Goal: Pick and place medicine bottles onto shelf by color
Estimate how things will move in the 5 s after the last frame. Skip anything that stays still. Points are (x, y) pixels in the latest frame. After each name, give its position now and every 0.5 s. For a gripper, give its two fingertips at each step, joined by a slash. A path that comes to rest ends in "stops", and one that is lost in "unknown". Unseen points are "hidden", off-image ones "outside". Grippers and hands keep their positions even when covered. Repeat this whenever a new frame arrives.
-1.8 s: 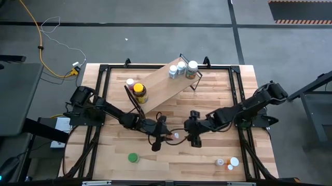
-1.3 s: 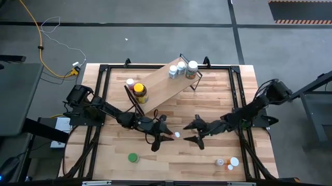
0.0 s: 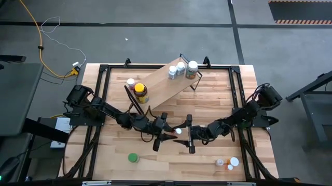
small pink bottle with white cap: (176, 132) (177, 129) (177, 129) (177, 130) (179, 129) (182, 119) (180, 101) (184, 79) stops
robot's left gripper: (178, 133)/(177, 137) (178, 129)/(178, 133) (178, 128)/(178, 132) (178, 128)/(178, 133) (177, 127)/(177, 137) (169, 134)/(167, 145) (148, 120)/(147, 131) (138, 111)/(137, 122) stops
robot's right gripper: (173, 140)/(172, 129) (173, 138)/(173, 127) (173, 133)/(173, 128) (173, 133)/(173, 128) (174, 131)/(174, 127) (180, 121)/(180, 117) (174, 102)/(176, 99) (180, 78)/(182, 76) (180, 78)/(182, 76) (179, 79)/(183, 76) (178, 81)/(185, 76)

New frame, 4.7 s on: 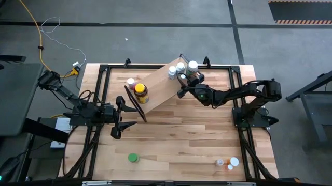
robot's right gripper: (179, 79)/(184, 76) (179, 85)/(185, 80) (179, 113)/(181, 105) (182, 128)/(181, 119) (182, 128)/(181, 119) (183, 131)/(182, 122) (201, 148)/(204, 141) (216, 167)/(222, 161) (217, 163)/(224, 158) (217, 163)/(224, 159) (217, 164)/(225, 161)

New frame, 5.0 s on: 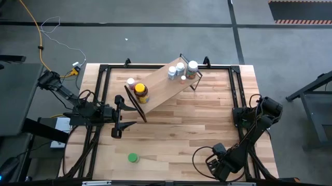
robot's right gripper: (217, 164)/(225, 161) (217, 164)/(224, 160) (217, 163)/(225, 161) (216, 163)/(224, 160) (217, 163)/(224, 160) (217, 163)/(224, 160) (218, 164)/(225, 161) (219, 163)/(223, 162) (201, 155)/(204, 151) (180, 103)/(183, 99) (178, 89)/(181, 85)

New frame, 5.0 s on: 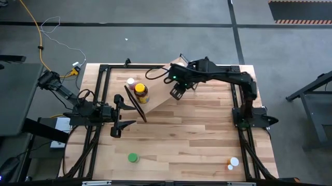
robot's right gripper: (178, 89)/(181, 85) (176, 91)/(179, 87) (177, 86)/(180, 83) (177, 86)/(180, 83) (177, 87)/(181, 82) (177, 86)/(181, 81) (176, 94)/(179, 89) (177, 109)/(179, 102) (182, 115)/(183, 106) (186, 112)/(188, 104) (204, 115)/(206, 110)

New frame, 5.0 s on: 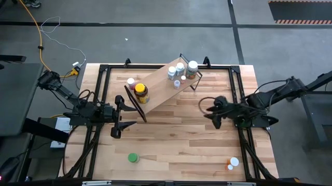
robot's right gripper: (204, 115)/(206, 110) (200, 117)/(200, 113) (193, 122)/(192, 117) (210, 137)/(213, 132) (226, 157)/(231, 153) (227, 160)/(237, 155) (229, 161)/(241, 157) (230, 166)/(239, 158) (235, 167)/(242, 157) (235, 166)/(239, 155) (234, 165)/(235, 153)

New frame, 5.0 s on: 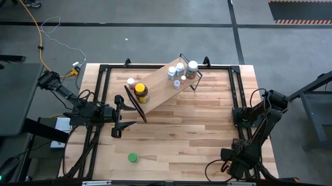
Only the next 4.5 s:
large orange pill bottle with white cap: (233, 162) (233, 162) (232, 162) hidden hidden hidden (175, 102) (167, 104) (164, 115) (162, 125)
robot's left gripper: (137, 110)/(137, 122) (137, 110)/(137, 122) (137, 110)/(137, 122) (137, 110)/(137, 122) (137, 110)/(137, 122) (137, 110)/(136, 121) (137, 110)/(136, 121) (137, 110)/(136, 122) (144, 120)/(142, 132) (158, 118)/(158, 131)
robot's right gripper: (234, 165)/(235, 153) (234, 165)/(235, 153) (234, 164)/(235, 153) (235, 161)/(235, 153) (236, 157)/(236, 149) (214, 144)/(215, 137) (186, 119)/(188, 112) (167, 104)/(170, 97) (170, 125)/(170, 116) (166, 129)/(166, 121)

